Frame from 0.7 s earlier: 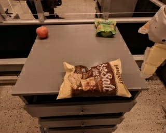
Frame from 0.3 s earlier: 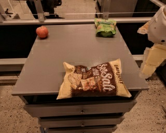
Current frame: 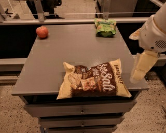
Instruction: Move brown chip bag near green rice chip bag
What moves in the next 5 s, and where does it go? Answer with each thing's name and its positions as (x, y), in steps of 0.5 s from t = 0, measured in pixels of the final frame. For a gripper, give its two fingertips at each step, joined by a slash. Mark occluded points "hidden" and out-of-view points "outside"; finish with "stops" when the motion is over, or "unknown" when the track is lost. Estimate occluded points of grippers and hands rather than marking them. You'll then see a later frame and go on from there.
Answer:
brown chip bag: (93, 80) (93, 80) (93, 80) (94, 79) (98, 73) (107, 63) (112, 57) (118, 49) (121, 42) (121, 37) (116, 38)
robot gripper: (134, 81)/(130, 38) (113, 90)/(113, 50) (100, 90)/(100, 61) (95, 83)/(95, 68) (99, 73)/(100, 64) (107, 62)/(109, 54) (112, 56)/(114, 49) (119, 49)/(120, 43) (122, 42)/(123, 36) (122, 37)/(123, 32) (118, 38)/(119, 32)

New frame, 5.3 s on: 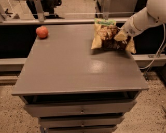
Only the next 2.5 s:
robot gripper: (115, 39)/(115, 33) (111, 44)/(114, 32) (108, 48)/(112, 30) (108, 49)/(117, 26) (109, 48)/(121, 22) (111, 45)/(123, 18)

